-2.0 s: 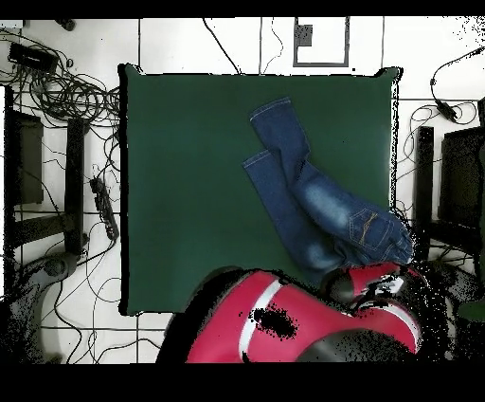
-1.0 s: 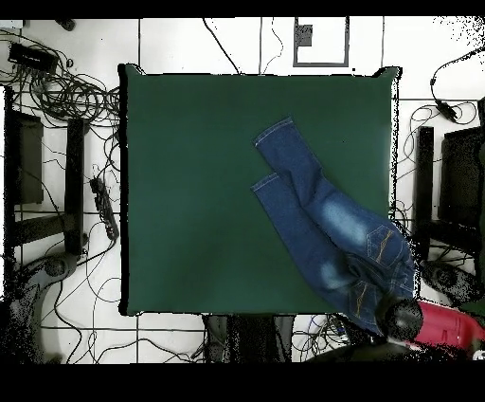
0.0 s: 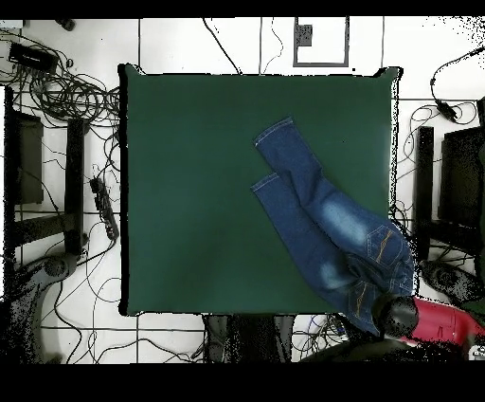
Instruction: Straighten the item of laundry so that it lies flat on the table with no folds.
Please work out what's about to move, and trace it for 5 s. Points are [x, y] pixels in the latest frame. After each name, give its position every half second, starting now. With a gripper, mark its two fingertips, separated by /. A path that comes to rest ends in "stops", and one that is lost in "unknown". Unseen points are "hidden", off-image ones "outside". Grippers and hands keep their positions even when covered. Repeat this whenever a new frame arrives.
gripper: [394, 318]/[395, 319] [387, 316]/[402, 320] [386, 315]/[402, 319] [388, 317]/[404, 321] [386, 315]/[403, 319] [366, 306]/[381, 311] [347, 297]/[359, 302] [334, 288]/[347, 292] [331, 291]/[344, 294] [331, 298]/[345, 300] [336, 306]/[351, 306]

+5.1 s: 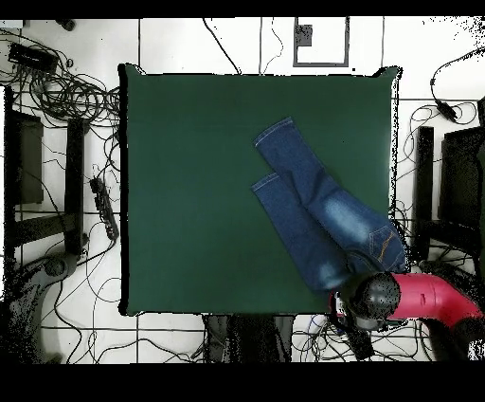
gripper: [338, 308]/[353, 308] [354, 324]/[369, 323] [365, 335]/[381, 334] [360, 317]/[376, 321] [364, 290]/[379, 295] [362, 266]/[376, 271] [333, 249]/[348, 252] [299, 244]/[314, 244] [287, 241]/[302, 240] [283, 234]/[297, 233] [289, 232]/[289, 232]

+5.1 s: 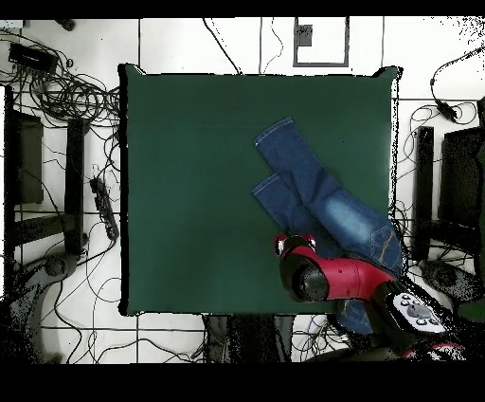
blue jeans: [335, 232] [335, 232] [335, 232] [335, 232] [334, 231] [333, 228] [331, 224] [329, 221] [328, 218] stops
gripper: [289, 232]/[289, 232] [289, 232]/[289, 232] [289, 231]/[289, 231] [289, 230]/[289, 230] [289, 229]/[289, 229] [287, 223]/[287, 223] [281, 213]/[281, 213] [278, 207]/[278, 207] [271, 198]/[271, 198] [268, 194]/[268, 194] [261, 201]/[261, 201]

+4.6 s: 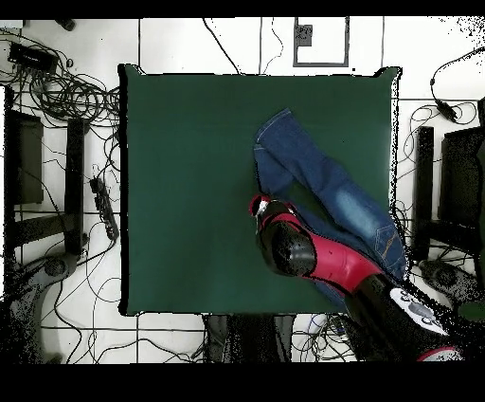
blue jeans: [327, 218] [325, 218] [324, 220] [322, 221] [320, 224] stops
gripper: [267, 194]/[267, 194] [260, 202]/[260, 202] [254, 210]/[254, 210] [249, 217]/[249, 217] [241, 233]/[241, 233] [228, 234]/[241, 238] [229, 235]/[242, 239] [245, 237]/[258, 240] [260, 236]/[275, 238] [267, 212]/[282, 214] [272, 193]/[286, 196]

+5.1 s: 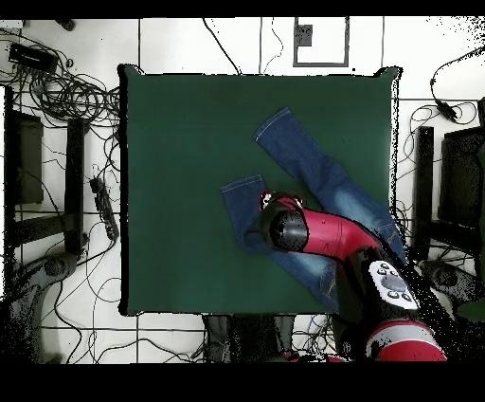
gripper: [272, 193]/[286, 196] [265, 195]/[279, 198] [258, 194]/[271, 197] [255, 192]/[268, 196] [255, 192]/[267, 195] [254, 194]/[267, 196] [255, 194]/[267, 197] [265, 196]/[265, 196] stops

